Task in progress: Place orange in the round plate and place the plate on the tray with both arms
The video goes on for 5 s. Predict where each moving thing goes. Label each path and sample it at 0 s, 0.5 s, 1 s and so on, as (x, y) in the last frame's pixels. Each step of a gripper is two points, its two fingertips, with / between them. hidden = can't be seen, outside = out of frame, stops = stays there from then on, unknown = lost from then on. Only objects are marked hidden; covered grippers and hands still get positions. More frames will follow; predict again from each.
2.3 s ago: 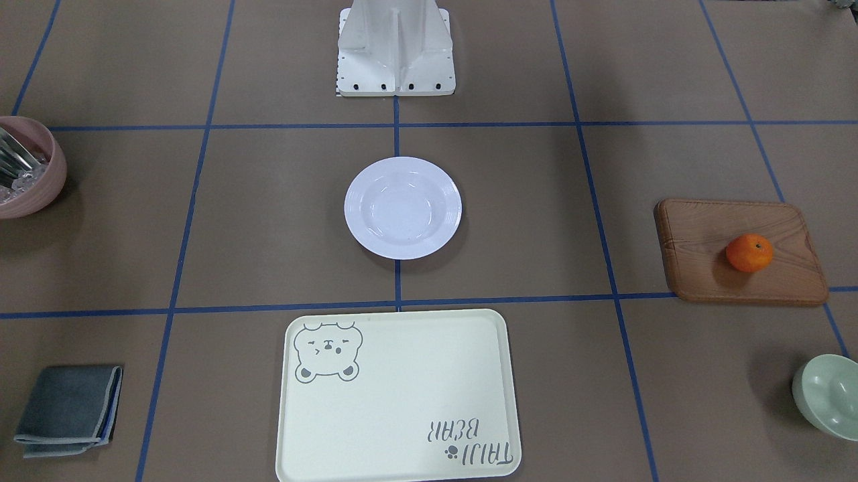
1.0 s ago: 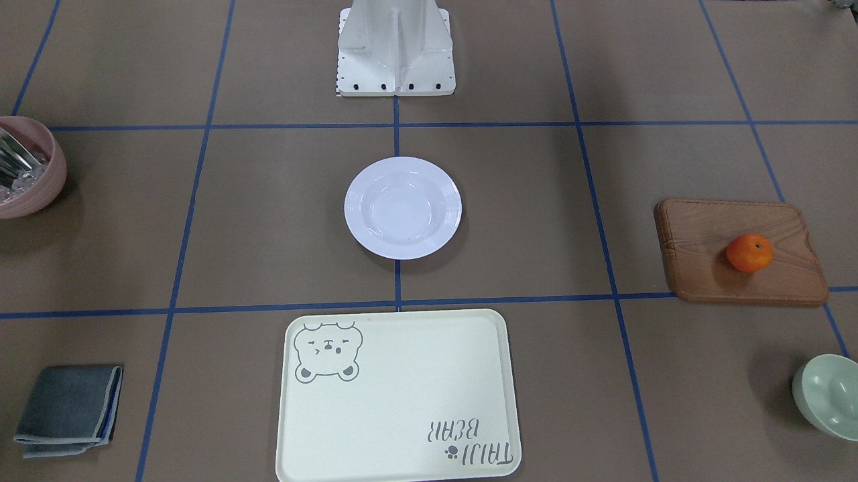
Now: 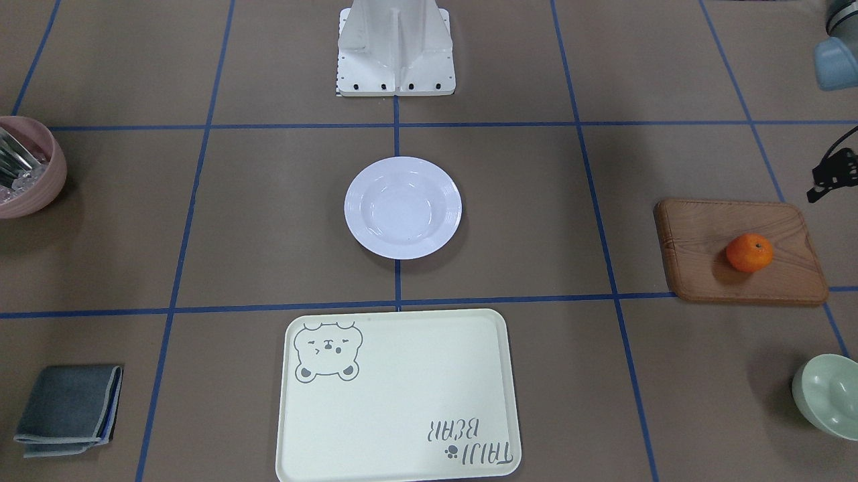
orange: (749, 253) (749, 253) (751, 254) (737, 254) (678, 251) (543, 235) (454, 204) (423, 194) (417, 193) (413, 196) (412, 202)
robot's left gripper: outside/(817, 197) (810, 250)/(759, 241) (786, 261)/(740, 254) (776, 261)/(741, 255) (735, 257)/(701, 254) (561, 237)/(528, 238) (461, 202)/(427, 206) (436, 185)/(403, 188) (436, 189)/(403, 192) (434, 195)/(402, 199) (434, 188)/(389, 192)

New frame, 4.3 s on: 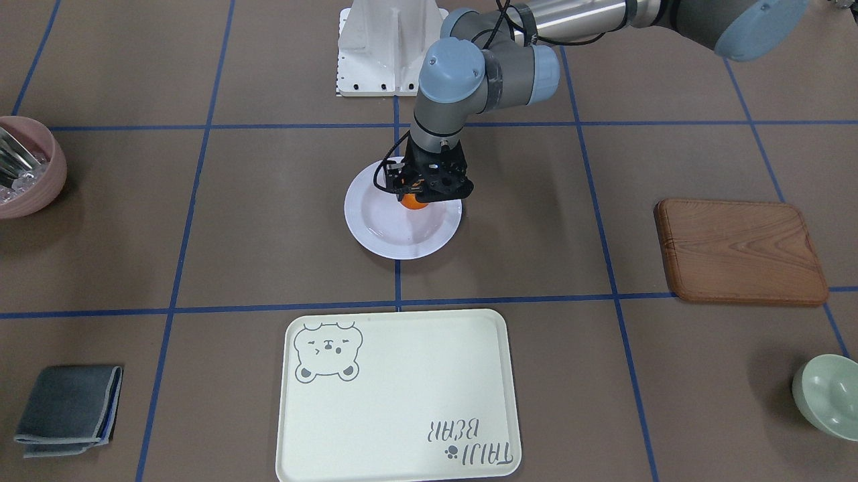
robot's left gripper: (435, 193)/(403, 196) (437, 192)/(394, 196) (440, 180)/(394, 183) (510, 180)/(462, 178) (609, 196)/(559, 186) (696, 190)/(646, 177) (707, 188)/(657, 176) stops
robot's right gripper: outside outside (4, 191)/outside (88, 198)/(34, 218) (200, 185)/(158, 201) (316, 160)/(283, 174) (343, 166)/(323, 180) (355, 169)/(337, 182) (366, 178)/(347, 190) (373, 182)/(353, 193) (379, 189)/(359, 199)

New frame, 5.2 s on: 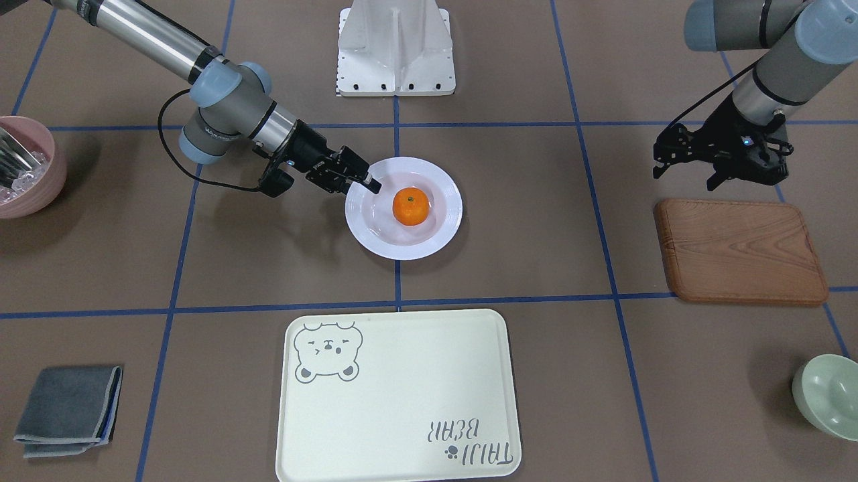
orange: (410, 206) (420, 208) (430, 209) (439, 212) (437, 236) (431, 294) (411, 369) (398, 411) (397, 412) (397, 405) (397, 404)
white round plate: (404, 208) (410, 208) (417, 208) (422, 206) (420, 225) (415, 279) (402, 350) (393, 391) stops
robot's right gripper: (380, 190)/(361, 199) (380, 192)/(374, 195) (388, 188)/(382, 191) (386, 187)/(385, 188) (385, 186)/(384, 187) (380, 243)/(379, 244) (383, 320)/(382, 320) (377, 341)/(377, 341) (378, 342)/(378, 340) (377, 299)/(373, 290) (353, 237)/(334, 238)

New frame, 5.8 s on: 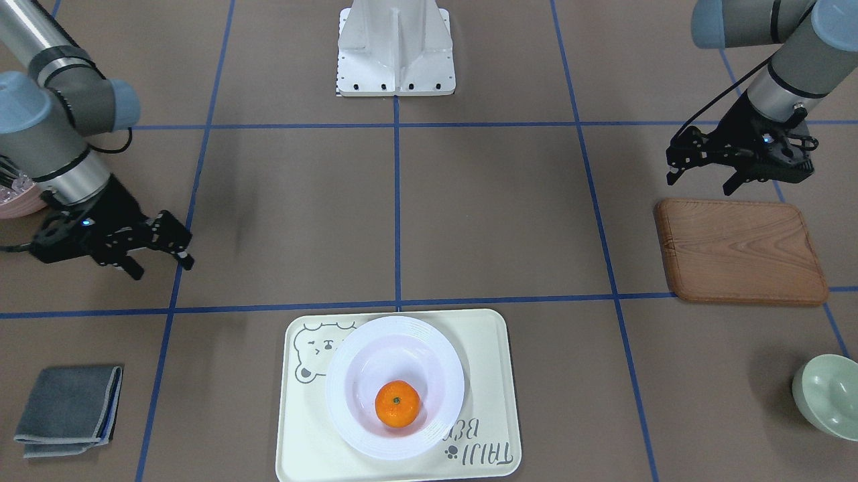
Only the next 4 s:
robot's left gripper: (724, 191)/(671, 181) (734, 196)/(681, 184) (761, 205)/(706, 192) (763, 201)/(709, 190) (762, 202)/(707, 192) (761, 203)/(706, 193) (766, 202)/(711, 192) (798, 204)/(743, 198) (806, 201)/(754, 196)
robot's right gripper: (194, 267)/(149, 277) (42, 271)/outside outside outside (5, 228)/outside (8, 228)/outside outside outside outside

